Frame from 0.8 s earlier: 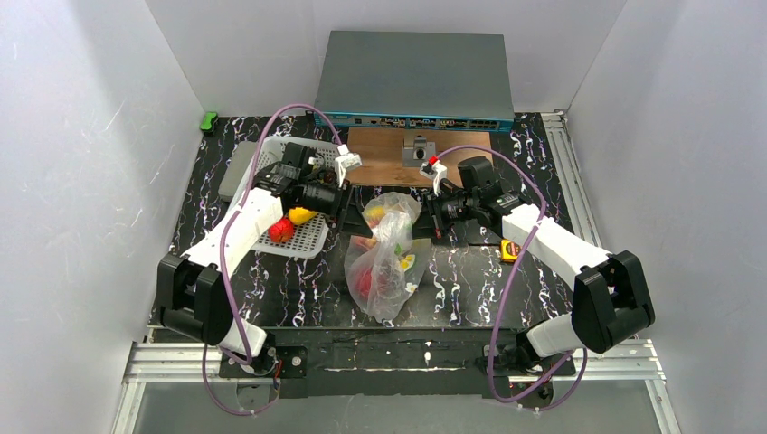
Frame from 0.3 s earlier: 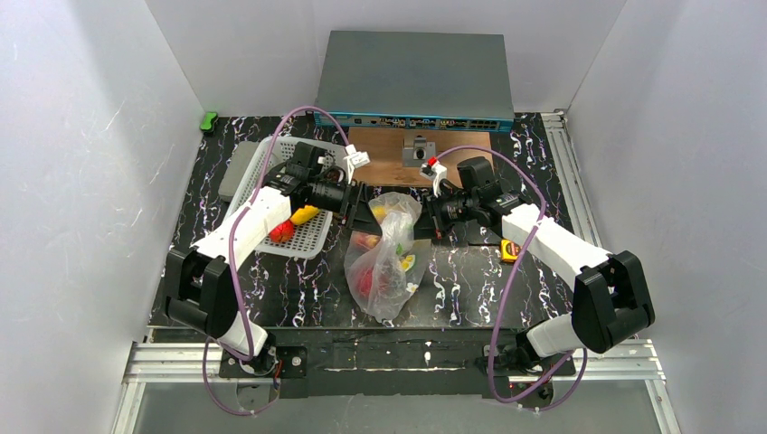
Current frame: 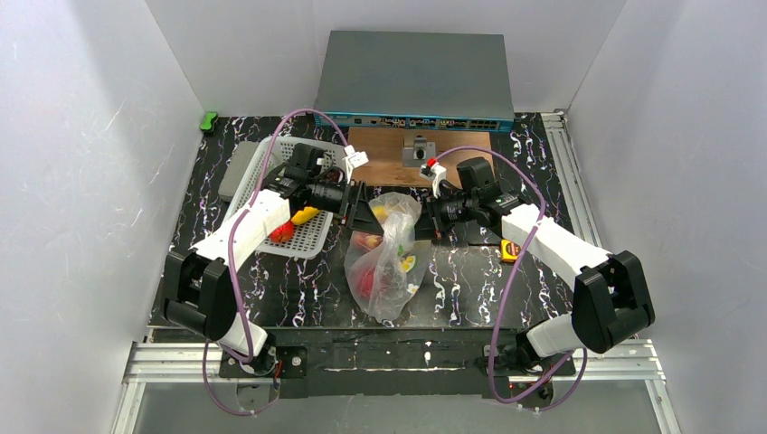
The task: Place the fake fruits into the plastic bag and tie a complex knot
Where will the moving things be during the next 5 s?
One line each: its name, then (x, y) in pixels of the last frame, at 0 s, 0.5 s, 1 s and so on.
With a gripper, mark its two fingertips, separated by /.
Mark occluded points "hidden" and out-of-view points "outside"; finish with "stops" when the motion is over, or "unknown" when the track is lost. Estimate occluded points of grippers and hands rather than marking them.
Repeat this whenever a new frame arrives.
clear plastic bag of fake fruits: (386, 257) (386, 257) (386, 257) (386, 257) (389, 257) (392, 255) (391, 255) (391, 255) (390, 251) (401, 254) (409, 257)
robot's left gripper: (377, 228)/(384, 231) (379, 227)/(383, 228) (378, 228)/(383, 229) (380, 236)/(381, 236) (359, 235)/(360, 235) (349, 247)/(350, 247) (356, 249)/(356, 249) (356, 248)/(356, 248) (325, 228)/(325, 228) (298, 234)/(299, 234) (302, 240)/(317, 244)
robot's right gripper: (408, 237)/(408, 237) (408, 238)/(408, 238) (408, 238)/(408, 238) (409, 238)/(409, 238) (430, 241)/(430, 241) (440, 242)/(440, 242) (431, 252)/(435, 244) (426, 250)/(427, 248) (439, 235)/(439, 235) (449, 235)/(449, 235) (453, 248)/(458, 239)

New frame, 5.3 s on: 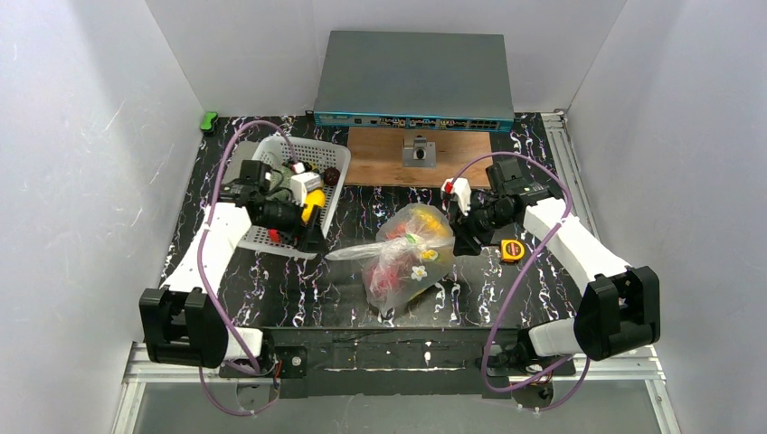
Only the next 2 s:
robot's left gripper: (314, 240)/(329, 250) (350, 246)/(358, 265) (337, 240)/(337, 240) (325, 243)/(326, 243) (307, 241)/(325, 266)
robot's right gripper: (453, 253)/(459, 239) (451, 249)/(453, 243) (456, 233)/(456, 233) (452, 236)/(452, 236) (461, 258)/(475, 234)

